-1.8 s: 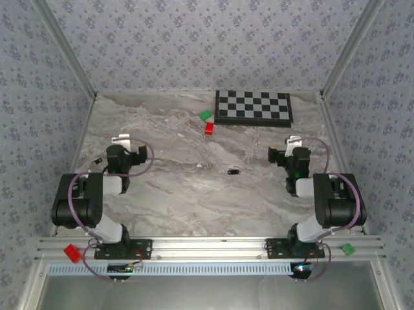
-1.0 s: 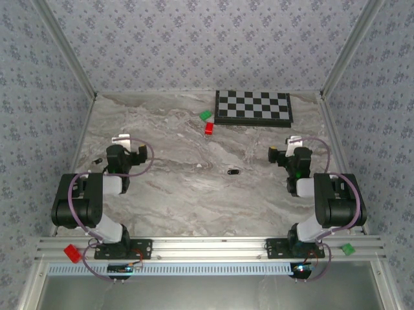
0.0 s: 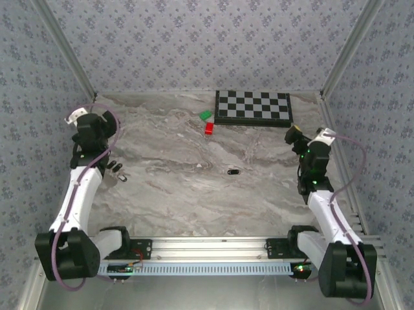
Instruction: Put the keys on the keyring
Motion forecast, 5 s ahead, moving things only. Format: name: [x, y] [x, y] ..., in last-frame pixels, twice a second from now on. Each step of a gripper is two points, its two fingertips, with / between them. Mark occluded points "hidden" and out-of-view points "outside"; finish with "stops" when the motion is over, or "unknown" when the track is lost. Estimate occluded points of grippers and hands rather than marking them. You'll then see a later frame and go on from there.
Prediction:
metal keyring holder with black key tags: [103, 169] [106, 168] [108, 167] [134, 167] [152, 170] [164, 172] [166, 174] [168, 174] [168, 168] [168, 164] [168, 162]
robot's left gripper: [86, 131]/[106, 116] [107, 173]/[123, 159] [119, 176]/[133, 163] [154, 173]/[171, 164] [191, 170]/[210, 166] [176, 166]/[189, 165] [180, 170]/[188, 169] [177, 174]/[184, 174] [178, 173]/[181, 173] [178, 172]/[181, 173] [172, 170]/[178, 170]
robot's right gripper: [296, 128]/[316, 139] [249, 141]/[268, 146] [242, 150]/[261, 152] [241, 152]/[260, 154] stops

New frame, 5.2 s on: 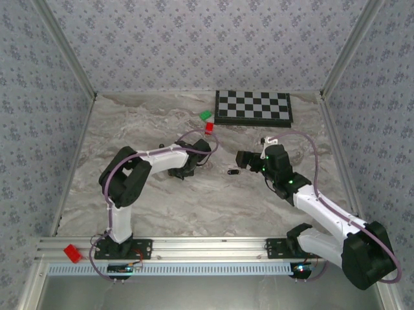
metal keyring holder with black key tags: [168, 162] [170, 160] [183, 155] [175, 149] [188, 150] [208, 155] [206, 159] [209, 159] [212, 160] [215, 160] [219, 158]
robot's left gripper: [172, 170]/[177, 170] [173, 167]/[173, 167] [174, 144]/[174, 144] [181, 145]/[181, 145] [189, 144]/[189, 144] [198, 138]/[198, 138] [203, 141]/[203, 141] [204, 143]/[204, 143] [205, 143]/[205, 143] [203, 137]/[206, 141] [197, 133]/[200, 137]
robot's right gripper: [240, 153]/[261, 155] [240, 153]/[261, 155] [239, 153]/[260, 154] [235, 157]/[255, 155] [232, 155]/[243, 151] [220, 141]/[226, 138] [213, 137]/[215, 135] [210, 140]/[211, 137] [208, 141]/[209, 140] [211, 139]/[211, 139] [216, 135]/[216, 135]

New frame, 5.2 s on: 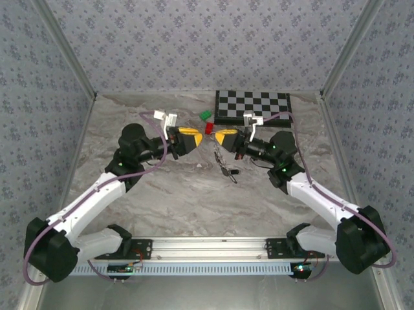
metal keyring holder with black key tags: [221, 157] [215, 152] [214, 149] [214, 145] [214, 145] [214, 146] [213, 148] [211, 149] stops
robot's left gripper: [198, 132]/[201, 135] [205, 136]/[208, 139] [206, 133]/[209, 136] [204, 131]/[207, 134] [204, 131]/[207, 134] [208, 127]/[210, 129] [208, 128]/[208, 128] [210, 130]/[210, 130] [209, 127]/[209, 127] [206, 131]/[206, 131] [207, 134]/[207, 134]
robot's right gripper: [217, 134]/[217, 134] [218, 133]/[218, 133] [220, 123]/[220, 123] [221, 122]/[221, 122] [220, 123]/[220, 123] [216, 126]/[216, 126] [215, 128]/[215, 128] [214, 130]/[214, 130] [221, 133]/[221, 132] [221, 137]/[222, 136] [215, 138]/[215, 137]

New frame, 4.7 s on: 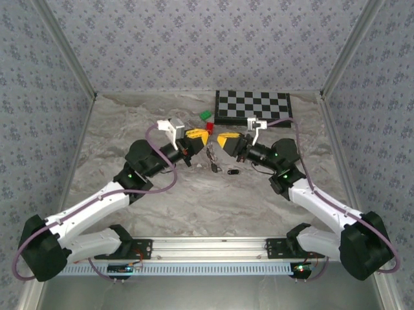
metal keyring holder with black key tags: [212, 152] [212, 151] [213, 150] [213, 149] [210, 151] [215, 151] [215, 153] [215, 153] [214, 157] [215, 163] [215, 164]
robot's left gripper: [206, 132]/[206, 132] [208, 132]/[208, 132] [209, 130]/[209, 130] [211, 127]/[211, 127] [212, 128]/[212, 128] [212, 129]/[212, 129] [212, 128]/[212, 128] [210, 126]/[212, 129] [201, 125]/[204, 130] [208, 136]/[210, 141] [213, 139]/[215, 145]
robot's right gripper: [219, 137]/[219, 136] [210, 139]/[210, 137] [214, 141]/[215, 140] [220, 136]/[221, 133] [218, 134]/[219, 132] [217, 132]/[217, 129] [216, 130]/[216, 130] [217, 133]/[217, 133] [220, 138]/[220, 138] [218, 144]/[218, 144] [218, 147]/[218, 147]

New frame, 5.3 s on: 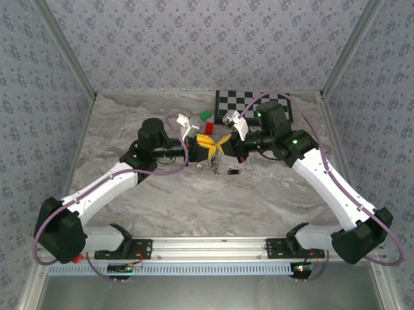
metal keyring holder with black key tags: [215, 161] [215, 164] [217, 161] [219, 153] [219, 146] [219, 147] [217, 146] [216, 151] [215, 155] [215, 158] [215, 161]
robot's left gripper: [214, 143]/[216, 148] [216, 146]/[216, 146] [218, 145]/[218, 145] [216, 130]/[216, 130] [216, 125]/[216, 125] [217, 125]/[217, 125] [216, 124]/[216, 124] [208, 126]/[210, 129] [211, 134]/[213, 138] [214, 137]/[215, 141] [216, 140]/[216, 143]
robot's right gripper: [218, 146]/[218, 146] [219, 146]/[219, 146] [225, 146]/[229, 142] [231, 137]/[234, 135] [226, 131]/[229, 129] [222, 126]/[223, 124] [221, 125]/[221, 125] [220, 129]/[220, 129] [217, 141]/[217, 141] stops

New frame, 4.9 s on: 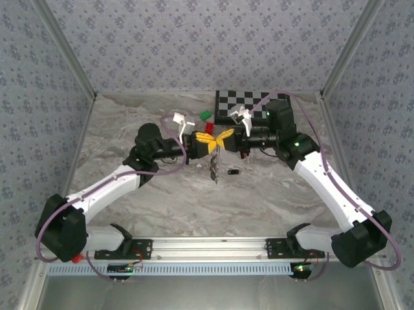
robot's left gripper: [215, 140]/[216, 142] [216, 141]/[216, 141] [216, 140]/[216, 142] [216, 142]/[216, 142] [220, 140]/[220, 140] [219, 137]/[219, 137] [218, 137]/[218, 137] [219, 138]/[219, 138] [219, 138]/[219, 138] [218, 137]/[219, 137] [207, 128]/[210, 131]
robot's right gripper: [217, 140]/[217, 140] [218, 139]/[218, 139] [217, 140]/[217, 140] [218, 142]/[219, 140] [228, 144]/[231, 141] [229, 137]/[231, 135] [225, 137]/[227, 135] [223, 137]/[225, 135] stops

